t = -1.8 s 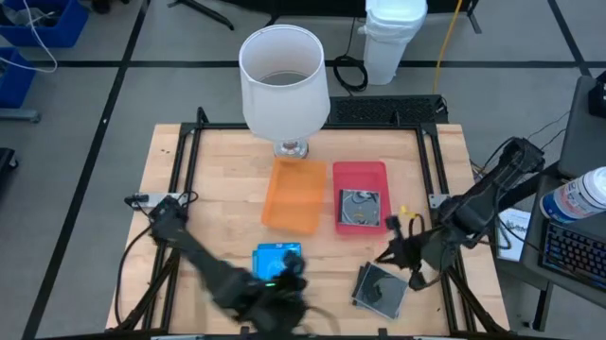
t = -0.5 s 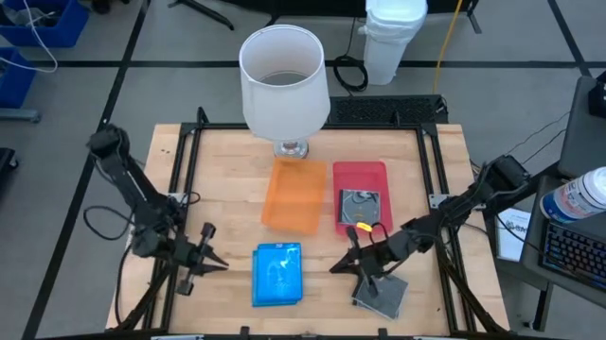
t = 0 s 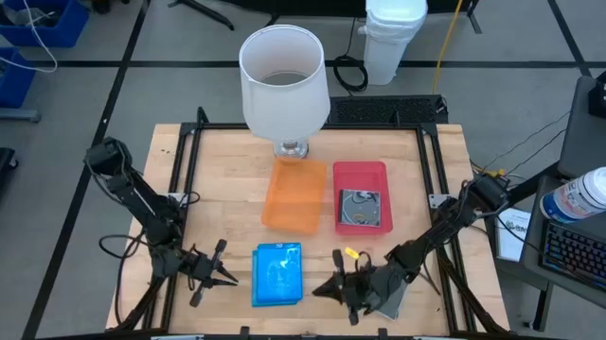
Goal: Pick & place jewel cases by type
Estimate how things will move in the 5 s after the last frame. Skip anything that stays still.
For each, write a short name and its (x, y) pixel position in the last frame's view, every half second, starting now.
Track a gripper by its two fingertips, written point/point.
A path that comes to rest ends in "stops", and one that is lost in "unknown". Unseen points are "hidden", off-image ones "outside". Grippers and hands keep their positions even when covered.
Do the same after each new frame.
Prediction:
robot's left gripper: (239, 285)/(238, 287) (236, 303)/(235, 305) (244, 282)/(241, 288) (249, 276)/(246, 282) (252, 273)/(249, 279) (251, 277)/(248, 281) (254, 276)/(250, 280) (260, 271)/(256, 275) (268, 271)/(264, 275) (267, 269)/(263, 272) (270, 266)/(267, 270)
robot's right gripper: (314, 297)/(314, 297) (299, 289)/(299, 289) (293, 269)/(293, 268) (298, 275)/(299, 272) (304, 274)/(306, 270) (304, 277)/(308, 274) (301, 281)/(305, 279) (299, 276)/(303, 273) stops

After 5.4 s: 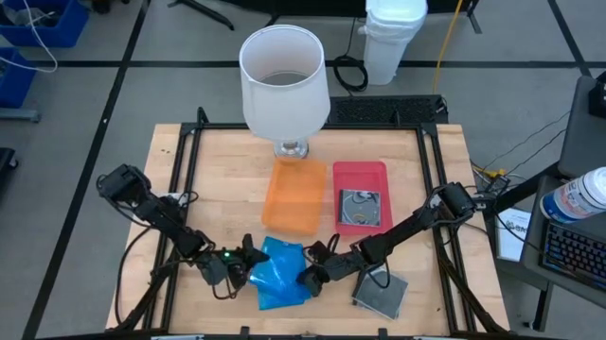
blue Blu-ray case: (277, 268) (269, 262) (267, 258) (274, 248) (283, 239) (288, 239) (291, 237) (293, 239) (298, 237) (298, 221) (288, 202)
robot's left gripper: (270, 258)/(270, 259) (259, 250)/(259, 250) (258, 250)/(258, 251) (264, 240)/(264, 240) (277, 233)/(277, 233) (280, 232)/(279, 232) (284, 228)/(284, 229) (283, 233)/(282, 234) (269, 248)/(271, 253) (262, 278)/(261, 288) (260, 285)/(258, 290)
robot's right gripper: (295, 280)/(298, 276) (286, 279)/(287, 275) (288, 270)/(290, 265) (312, 250)/(315, 245) (306, 240)/(309, 237) (306, 236)/(308, 234) (304, 231)/(305, 229) (305, 236)/(305, 235) (311, 243)/(311, 242) (304, 217)/(304, 216) (297, 200)/(297, 199)

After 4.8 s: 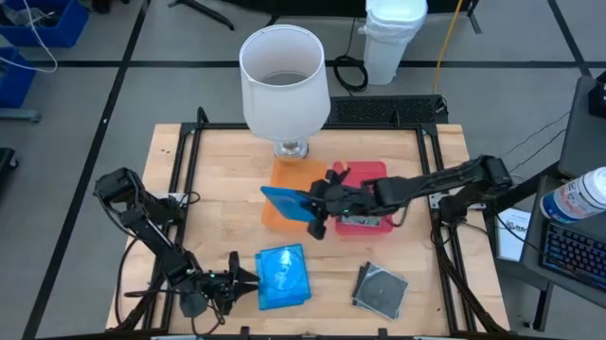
robot's right gripper: (299, 203)/(300, 202) (288, 194)/(289, 193) (296, 188)/(297, 188) (289, 194)/(291, 193) (290, 194)/(292, 194) (291, 200)/(299, 199) (295, 208)/(303, 205) (297, 205)/(306, 202) (306, 244)/(310, 236) (323, 257)/(323, 257) (342, 249)/(342, 249)

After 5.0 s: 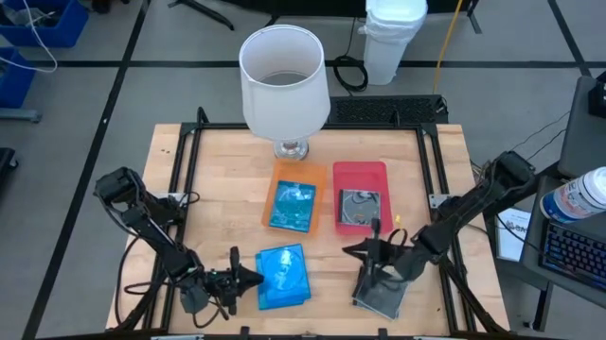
robot's left gripper: (266, 278)/(266, 281) (291, 281)/(290, 284) (331, 312)/(330, 312) (345, 315)/(344, 315) (345, 316)/(344, 316) (345, 318)/(344, 319) (346, 322)/(345, 322) (348, 321)/(347, 321) (349, 320)/(347, 320) (350, 318)/(348, 318) (349, 314)/(347, 315)
robot's right gripper: (342, 249)/(342, 249) (342, 255)/(342, 255) (379, 259)/(379, 259) (405, 269)/(405, 269) (415, 270)/(418, 266) (412, 281)/(418, 276) (410, 279)/(416, 275) (406, 279)/(411, 275) (407, 283)/(413, 278) (408, 290)/(414, 285) (407, 288)/(412, 283)

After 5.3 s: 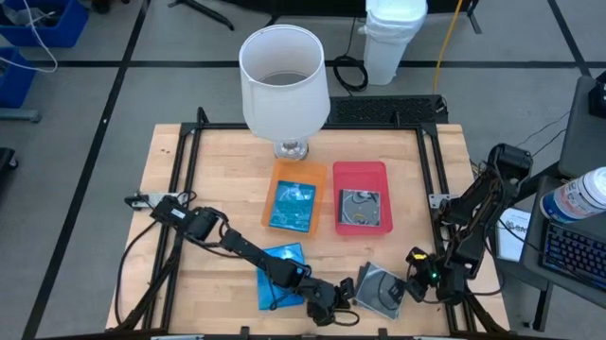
robot's left gripper: (351, 308)/(349, 309) (351, 303)/(350, 304) (357, 303)/(357, 303) (353, 301)/(353, 301) (354, 294)/(353, 294) (358, 292)/(357, 292) (360, 288)/(360, 288) (363, 290)/(363, 291) (364, 291)/(364, 291) (367, 295)/(367, 296) (365, 299)/(365, 299)
robot's right gripper: (407, 288)/(412, 283) (405, 289)/(409, 284) (404, 289)/(408, 283) (403, 289)/(406, 283) (402, 291)/(405, 285) (402, 298)/(404, 292) (410, 298)/(414, 293) (410, 303)/(414, 299) (411, 302)/(414, 298) (415, 304)/(419, 301) (417, 301)/(420, 297)

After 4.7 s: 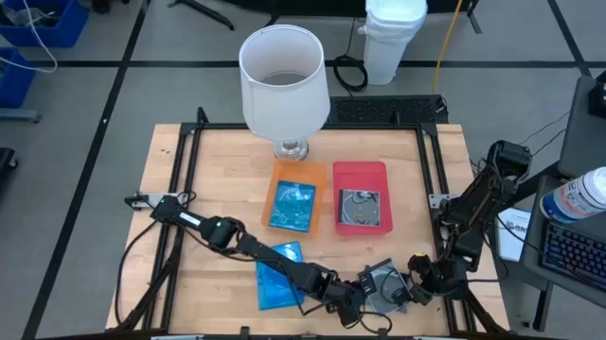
dark CD jewel case: (384, 286) (384, 286) (384, 286) (384, 286) (384, 284) (384, 283) (381, 281) (375, 279) (360, 236) (360, 201) (363, 198)
robot's left gripper: (368, 295)/(367, 295) (366, 297)/(366, 297) (368, 298)/(367, 298) (368, 294)/(368, 294) (372, 293)/(372, 294) (375, 295)/(375, 295) (373, 293)/(372, 293) (317, 292)/(317, 293) (298, 279)/(297, 280) (313, 273)/(313, 273) (311, 213)/(311, 213)
robot's right gripper: (416, 302)/(420, 298) (415, 300)/(419, 296) (415, 299)/(419, 296) (413, 298)/(416, 294) (407, 295)/(411, 292) (400, 293)/(401, 290) (400, 292)/(400, 291) (393, 288)/(393, 288) (380, 241)/(380, 241) (383, 208)/(383, 207) (383, 207)/(383, 207)

